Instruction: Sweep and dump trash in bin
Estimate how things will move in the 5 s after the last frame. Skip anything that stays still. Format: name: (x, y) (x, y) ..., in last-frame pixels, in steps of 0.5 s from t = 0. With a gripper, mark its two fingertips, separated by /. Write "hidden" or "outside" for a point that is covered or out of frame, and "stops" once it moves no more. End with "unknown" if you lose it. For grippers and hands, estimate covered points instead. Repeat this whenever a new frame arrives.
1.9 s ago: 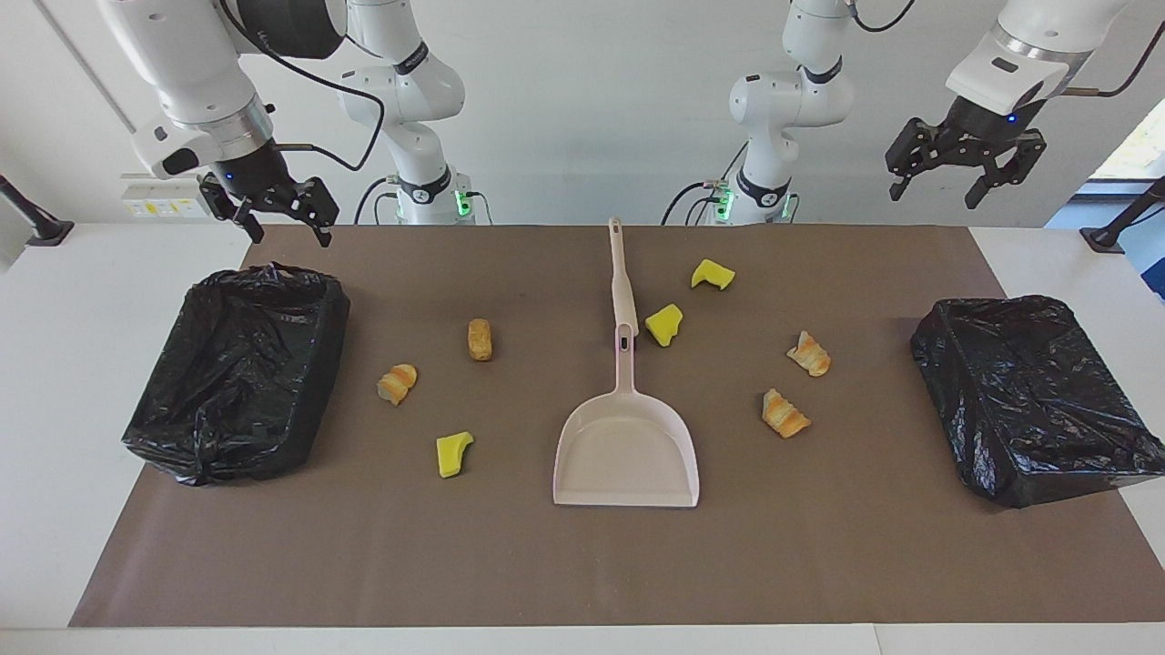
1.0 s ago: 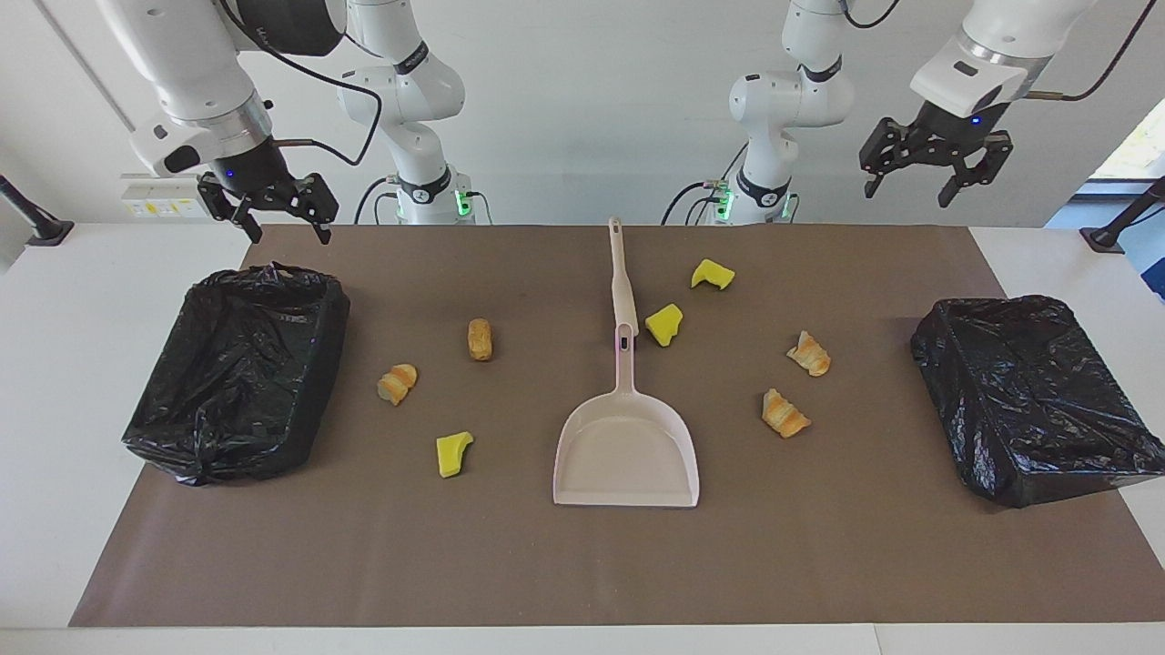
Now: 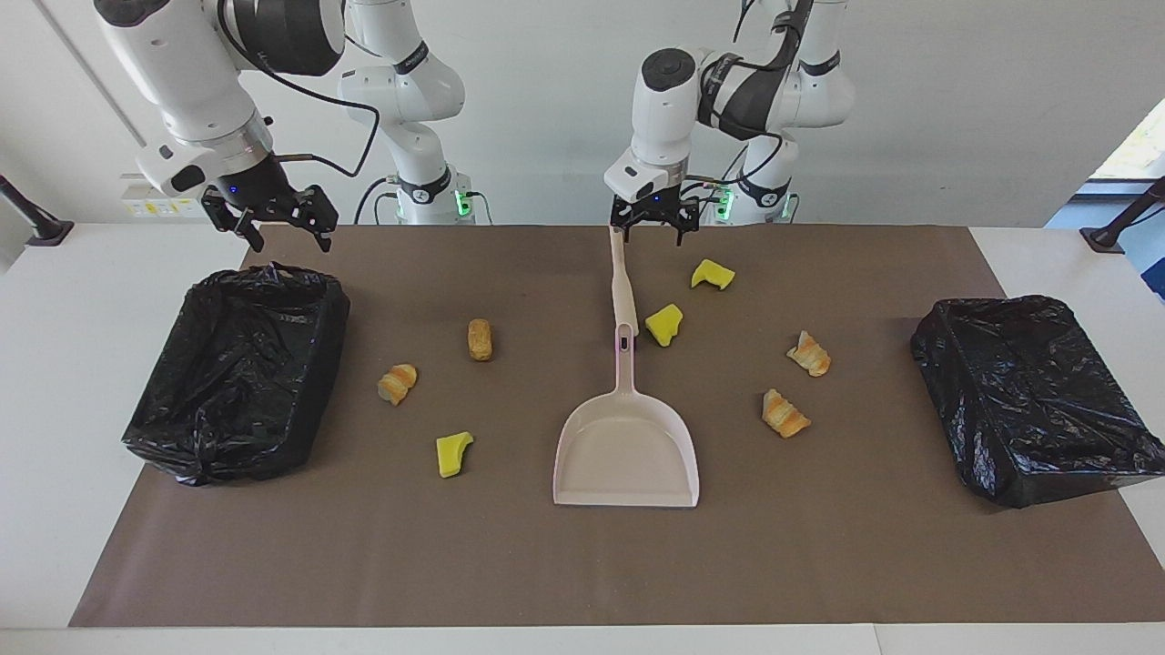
beige hand brush: (623, 284) (623, 284) (623, 284) (633, 287) (684, 287) (678, 288) (662, 293) (697, 309) (760, 328) (803, 325) (818, 351)
yellow sponge piece: (664, 324) (664, 324) (664, 324) (664, 324) (664, 324) (666, 324) (677, 325) (711, 335) (765, 356) (768, 368) (768, 368)
robot's left gripper: (624, 241)/(671, 243) (597, 254)/(639, 256) (608, 259)/(628, 260) (621, 255)/(633, 256) (674, 242)/(687, 243) (642, 250)/(655, 251) (651, 252)/(663, 252) (677, 265)/(690, 265) (749, 288)/(761, 288) (781, 261)/(794, 261) (812, 300)/(826, 302)
robot's right gripper: (263, 248)/(325, 248) (263, 245)/(325, 245) (263, 245)/(325, 246) (263, 245)/(325, 246) (276, 247)/(337, 247) (348, 281)/(408, 284) (350, 289)/(410, 291) (378, 289)/(436, 289) (414, 295)/(471, 295) (504, 317)/(557, 320) (573, 353)/(625, 356)

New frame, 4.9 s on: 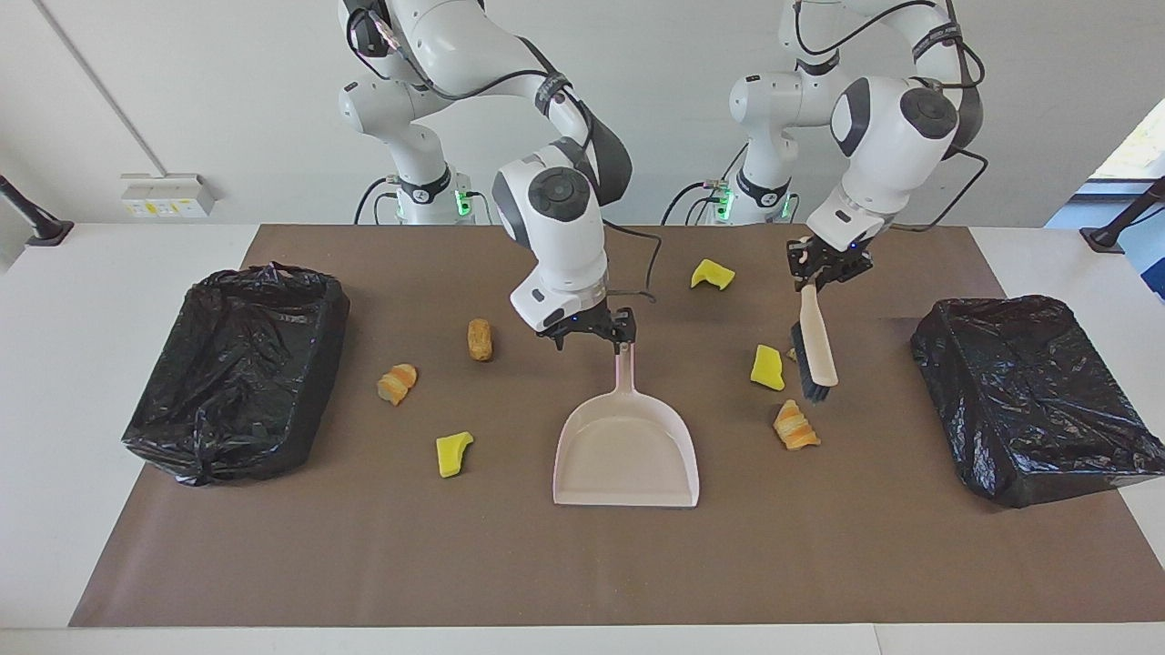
beige hand brush: (814, 338) (836, 400) (830, 432) (815, 366) (822, 328) (855, 317) (835, 310) (802, 307) (749, 294) (766, 265) (755, 256)
pale pink dustpan: (626, 437) (626, 437) (626, 437) (626, 437) (626, 437) (628, 437) (590, 419) (576, 406) (565, 382) (592, 373) (593, 371)
yellow sponge piece: (768, 368) (768, 368) (768, 367) (754, 346) (747, 339) (746, 338) (746, 338) (734, 335) (708, 329) stops
small croissant piece: (808, 355) (808, 355) (808, 355) (808, 355) (808, 355) (808, 355) (808, 355) (784, 354) (735, 351) stops
large striped croissant piece: (795, 426) (794, 426) (791, 425) (758, 385) (752, 375) (752, 375) (752, 375) (746, 377) (735, 382) stops
robot's left gripper: (799, 287)/(813, 289) (842, 372)/(857, 378) (865, 389)/(877, 399) (852, 331)/(862, 341) (841, 281)/(854, 287) (863, 266)/(876, 266) (816, 269)/(828, 267) (750, 268)/(762, 265) (714, 265)/(726, 261) (727, 237)/(736, 229) (692, 223)/(698, 213)
robot's right gripper: (561, 346)/(613, 350) (589, 357)/(640, 358) (596, 353)/(644, 352) (595, 360)/(637, 359) (610, 366)/(633, 365) (599, 363)/(616, 361) (531, 351)/(546, 342) (491, 359)/(500, 345) (493, 364)/(497, 349) (525, 358)/(528, 344) (527, 357)/(530, 343)

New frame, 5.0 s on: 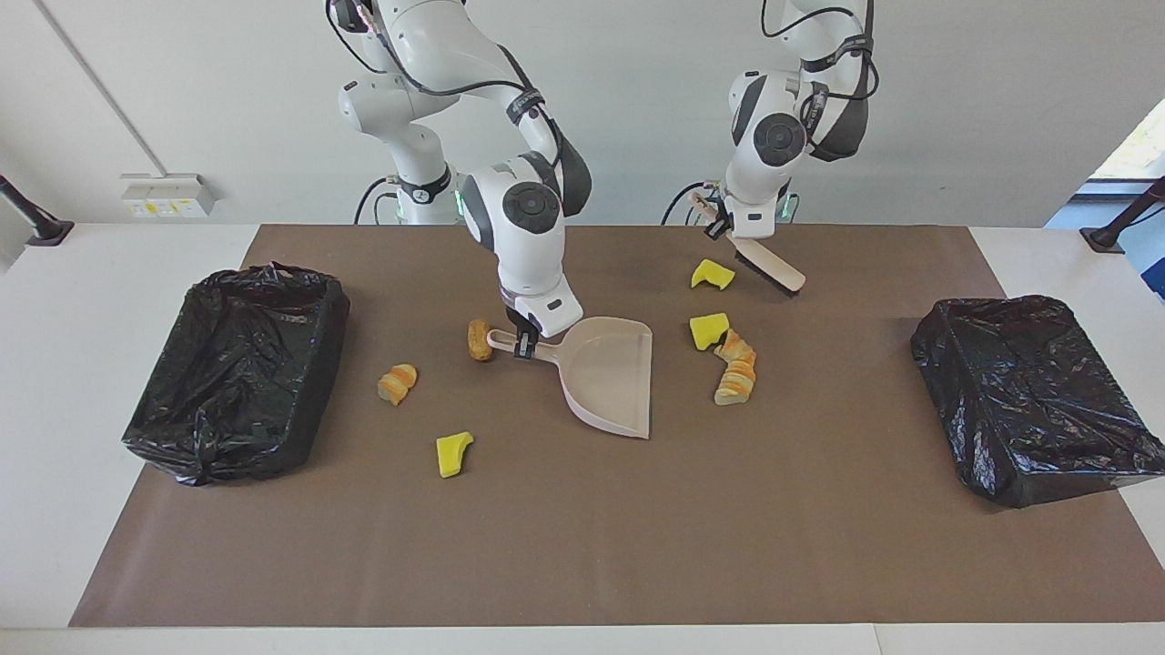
beige hand brush: (759, 257) (703, 255) (706, 299) (698, 315) (670, 319) (679, 333) (782, 377) (762, 384) (668, 346) (634, 318) (672, 280)
yellow sponge piece: (708, 329) (708, 330) (704, 359) (695, 390) (679, 400) (672, 398) (672, 398) (668, 397) (590, 366) (574, 358) (568, 364)
notched yellow sponge piece: (712, 275) (712, 282) (710, 331) (684, 346) (642, 344) (610, 346) (610, 346) (609, 346) (602, 346) (589, 348) (586, 361)
small croissant piece: (735, 349) (735, 349) (741, 360) (739, 377) (721, 378) (721, 378) (721, 378) (716, 375) (640, 350) (610, 344) (606, 352)
large striped croissant piece: (735, 382) (735, 382) (737, 393) (741, 409) (741, 409) (741, 409) (740, 409) (727, 409) (619, 393) (592, 388) (583, 396)
robot's left gripper: (694, 223)/(700, 214) (664, 248)/(668, 238) (669, 286)/(675, 277) (663, 285)/(674, 282) (625, 269)/(637, 271) (682, 294)/(695, 296) (791, 336)/(805, 339) (750, 336)/(763, 338) (661, 303)/(674, 305) (620, 272)/(633, 274) (663, 239)/(676, 240)

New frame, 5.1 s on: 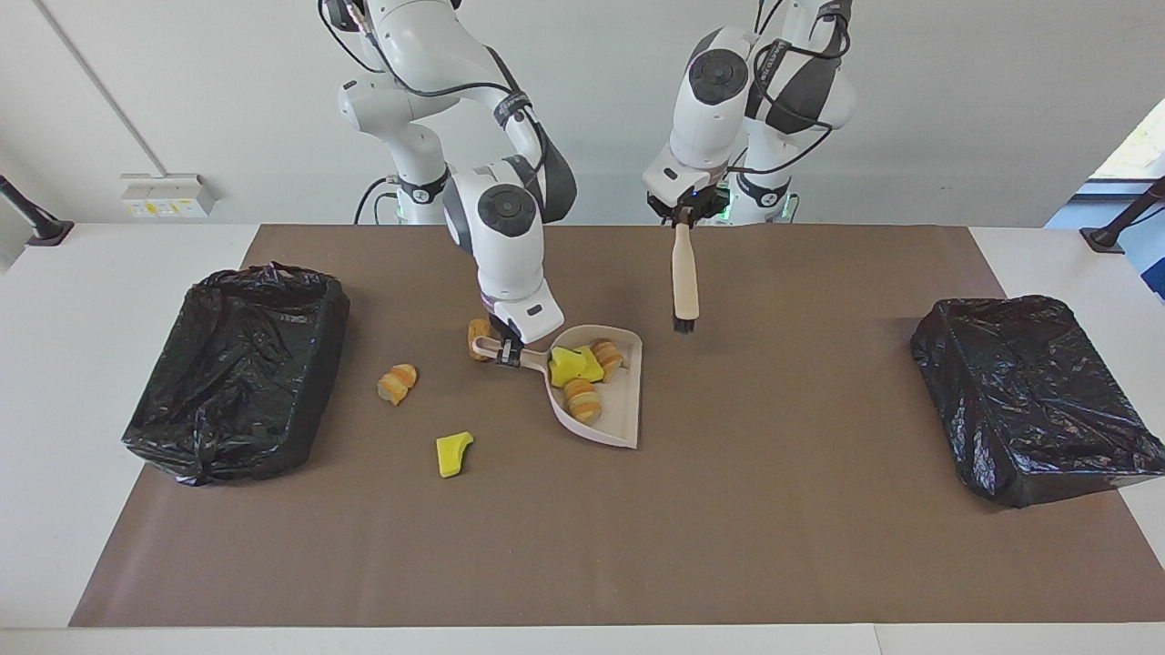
beige hand brush: (684, 271) (664, 247) (629, 236) (615, 236) stops
pale pink dustpan: (582, 380) (506, 375) (392, 352) (263, 322) (198, 321) (196, 331) (203, 339) (203, 326) (195, 303) (195, 275) (232, 296)
yellow sponge piece: (566, 366) (483, 358) (361, 334) (234, 300) (175, 295) (195, 315) (244, 343) (249, 336) (251, 334) (255, 338) hidden
notched yellow sponge piece: (586, 364) (510, 356) (397, 334) (272, 302) (210, 301) (230, 320) (279, 343) (284, 346) (284, 342) stops
small croissant piece: (606, 355) (536, 350) (431, 327) (309, 297) (247, 299) (262, 315) (300, 335) stops
large striped croissant piece: (581, 398) (499, 396) (380, 378) (253, 347) (190, 343) (215, 361) (273, 383) stops
robot's left gripper: (672, 226)/(686, 227) (652, 186)/(664, 185) (607, 199)/(618, 198) (601, 205)/(612, 204) (592, 207)/(622, 209) (640, 220)/(687, 225) (772, 223)/(829, 228) (839, 212)/(905, 217) (860, 212)/(927, 219) stops
robot's right gripper: (515, 364)/(519, 350) (457, 362)/(465, 347) (310, 335)/(320, 319) (169, 285)/(179, 269) (84, 291)/(96, 275) (111, 309)/(121, 292) (112, 297)/(121, 279) (103, 282)/(112, 264) (98, 262)/(108, 244) (84, 230)/(94, 212) (145, 255)/(157, 239)

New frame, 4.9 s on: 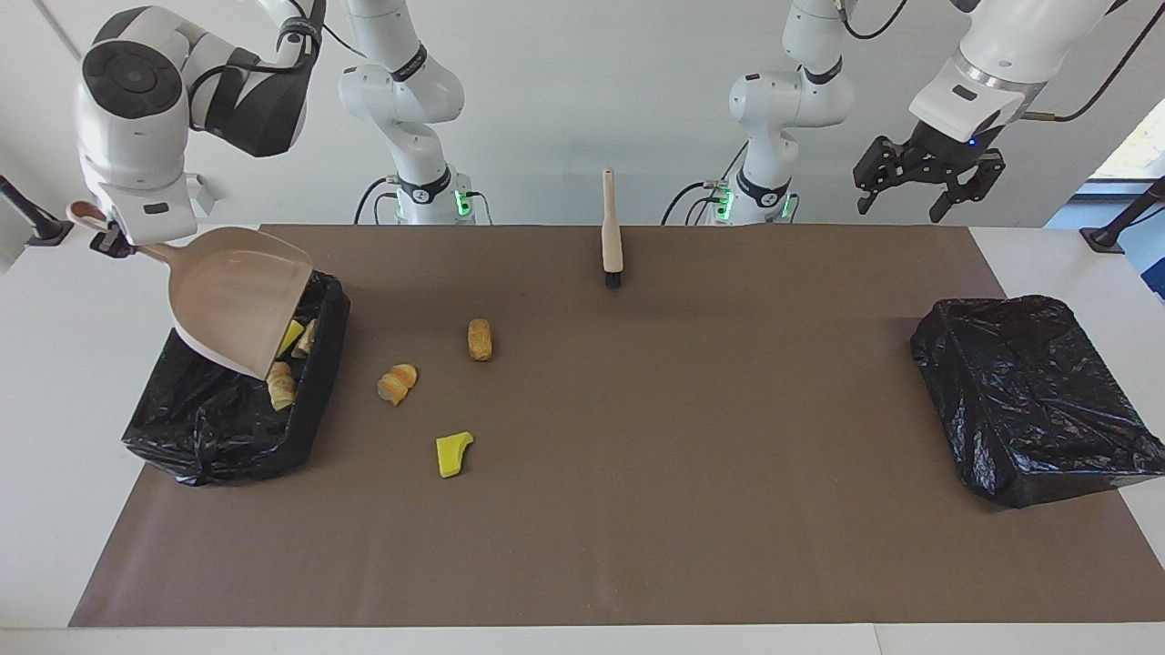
pale pink dustpan: (226, 293) (256, 306) (407, 375) (512, 425) (587, 448) (633, 451) stops
robot's left gripper: (865, 209)/(932, 216) (865, 209)/(933, 216) (864, 209)/(931, 216) (864, 208)/(931, 215) (864, 208)/(931, 215) (864, 208)/(932, 215) (866, 211)/(934, 218) (867, 222)/(935, 229) (842, 249)/(909, 257) (722, 312)/(780, 315) (650, 360)/(703, 357)
robot's right gripper: (126, 248)/(138, 231) (239, 281)/(253, 266) (369, 304)/(387, 295) (484, 345)/(503, 341) (577, 368)/(595, 366) (616, 376)/(633, 375) (620, 374)/(638, 373) (612, 373)/(636, 371) (582, 361)/(635, 358) (523, 287)/(577, 282) (545, 221)/(592, 216)

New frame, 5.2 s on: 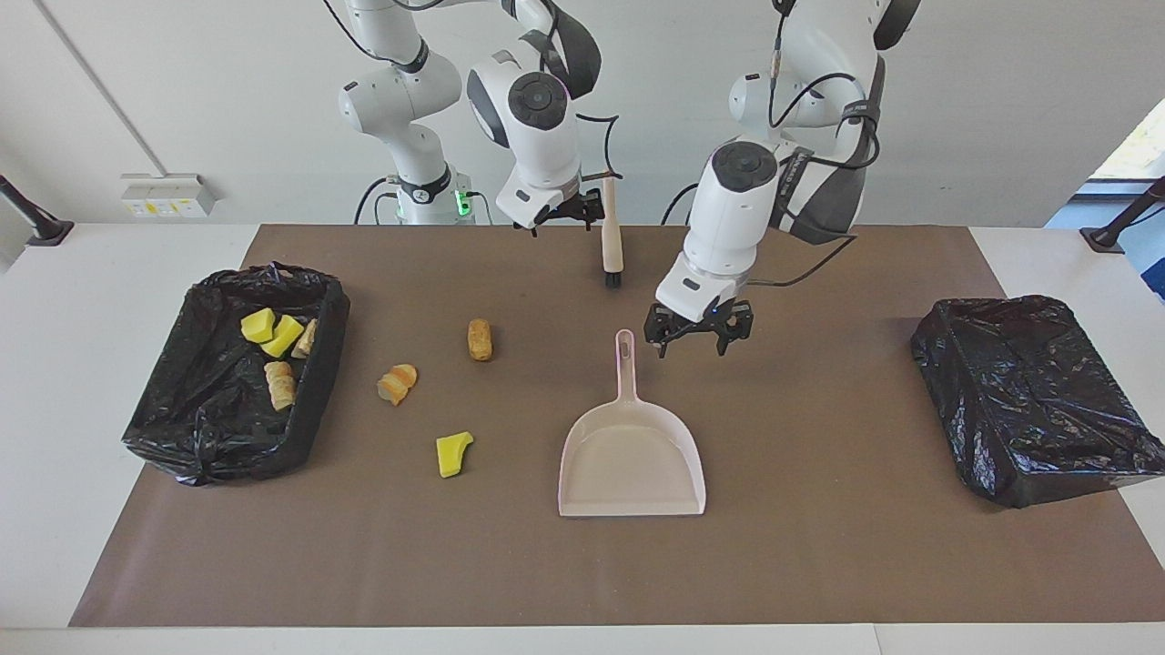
beige hand brush: (612, 233) (612, 233) (612, 233) (611, 233) (610, 233) (606, 235) (548, 255) (498, 263) (446, 269) stops
pale pink dustpan: (632, 444) (632, 444) (633, 445) (639, 448) (645, 451) (657, 435) (651, 395) (644, 379) (634, 366) stops
robot's left gripper: (631, 363)/(683, 359) (612, 368)/(663, 364) (607, 377)/(644, 373) (619, 380)/(636, 378) (670, 363)/(688, 367) (718, 344)/(729, 356) (699, 335)/(705, 348) (693, 322)/(698, 335) (687, 310)/(700, 338) (744, 273)/(782, 304) (794, 265)/(851, 281)
robot's right gripper: (557, 203)/(603, 200) (587, 189)/(629, 191) (590, 197)/(630, 200) (592, 197)/(628, 200) (605, 202)/(616, 203) (591, 211)/(602, 212) (506, 224)/(511, 225) (494, 245)/(495, 245) (458, 246)/(476, 251) (456, 238)/(486, 251) (464, 248)/(496, 260)

